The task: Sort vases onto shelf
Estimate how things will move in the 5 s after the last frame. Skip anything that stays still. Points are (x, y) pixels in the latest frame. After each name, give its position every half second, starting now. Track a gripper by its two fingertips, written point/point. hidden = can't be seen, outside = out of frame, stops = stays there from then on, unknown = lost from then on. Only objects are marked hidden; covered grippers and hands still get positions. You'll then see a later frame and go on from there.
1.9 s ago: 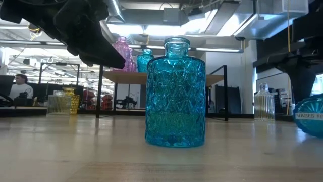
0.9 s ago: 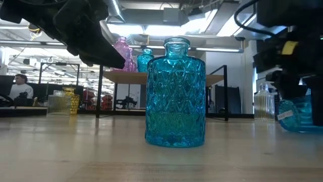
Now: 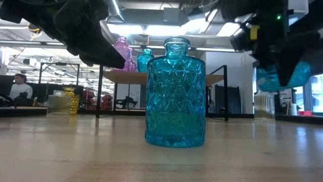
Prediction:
flat teal glass vase: (283, 77) (296, 91) (309, 105) (310, 109) (306, 106) stops
robot's right gripper: (285, 85)/(273, 81) outside/(313, 98) outside/(319, 115) outside/(298, 119) (316, 128)/(287, 121) (290, 92)/(266, 94) (286, 28)/(271, 40) (293, 11)/(279, 24) (307, 41)/(290, 47) (313, 70)/(295, 74) (315, 81)/(296, 82)

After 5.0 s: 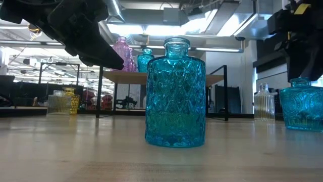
flat teal glass vase: (304, 105) (304, 105) (302, 106) (300, 106) (297, 106) (291, 103) (262, 90) (235, 81) (232, 90) (230, 99) (228, 104)
robot's right gripper: (315, 81)/(296, 82) (308, 84)/(297, 84) (309, 89)/(297, 88) (310, 89)/(297, 88) (307, 89)/(294, 88) (295, 85)/(288, 85) (262, 58)/(257, 58) (236, 65)/(233, 66) (226, 85)/(222, 84) (228, 71)/(220, 73) (226, 84)/(220, 86)

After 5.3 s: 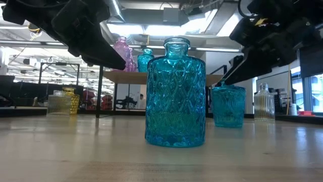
flat teal glass vase: (228, 104) (223, 104) (212, 87) (193, 58) (178, 44) (160, 52) (151, 57) (148, 53) (148, 55) (148, 57) (147, 62)
robot's right gripper: (226, 84)/(220, 86) (220, 86)/(217, 87) (208, 68)/(206, 69) (191, 37)/(191, 40) (177, 26)/(179, 28) (158, 36)/(160, 37) (149, 43)/(152, 44) (146, 38)/(149, 39) (147, 39)/(150, 40) (148, 41)/(151, 42) (146, 48)/(149, 49)

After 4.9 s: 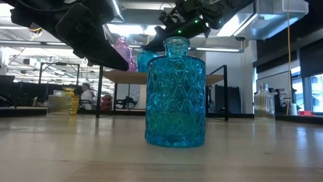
teal diamond-patterned cylindrical vase: (176, 96) (176, 96) (176, 96) (176, 96) (176, 96) (176, 96) (176, 96) (176, 96) (176, 96) (171, 97) (163, 97)
robot's left gripper: (128, 69)/(128, 66) (128, 69)/(128, 67) (128, 70)/(127, 67) (128, 70)/(127, 67) (127, 69)/(127, 66) (124, 68)/(122, 62) (123, 85)/(119, 80) (114, 119)/(112, 117) (116, 118)/(114, 117) (118, 118)/(117, 118) (120, 118)/(118, 118)
robot's right gripper: (147, 47)/(150, 48) (145, 46)/(148, 47) (143, 48)/(146, 49) (143, 47)/(149, 47) (158, 21)/(162, 24) (192, 40)/(184, 48) (205, 28)/(186, 44) (184, 34)/(169, 50) (176, 36)/(160, 52) (167, 58)/(156, 70) (159, 65)/(156, 68)

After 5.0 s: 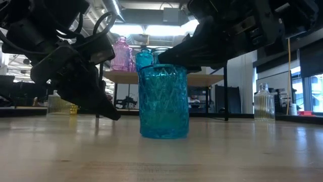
teal diamond-patterned cylindrical vase: (163, 97) (163, 94) (168, 81) (152, 51) (150, 42) (141, 53) (144, 57) stops
robot's left gripper: (120, 118)/(118, 118) (120, 118)/(118, 118) (115, 87)/(109, 85) (116, 69)/(111, 65) (123, 72)/(119, 69) stops
robot's right gripper: (159, 65)/(156, 68) (158, 66)/(156, 67) (162, 55)/(162, 57) (151, 30)/(152, 31) (150, 27)/(152, 28) (141, 37)/(143, 38) (144, 41)/(146, 42) stops

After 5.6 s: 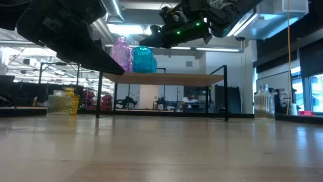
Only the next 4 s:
robot's right gripper: (143, 43)/(148, 43) (143, 40)/(149, 41) (150, 42)/(155, 42) (149, 53)/(152, 54) (144, 55)/(147, 54) (145, 55)/(148, 54) (145, 55)/(149, 54) (147, 52)/(150, 51) (203, 10)/(203, 14)

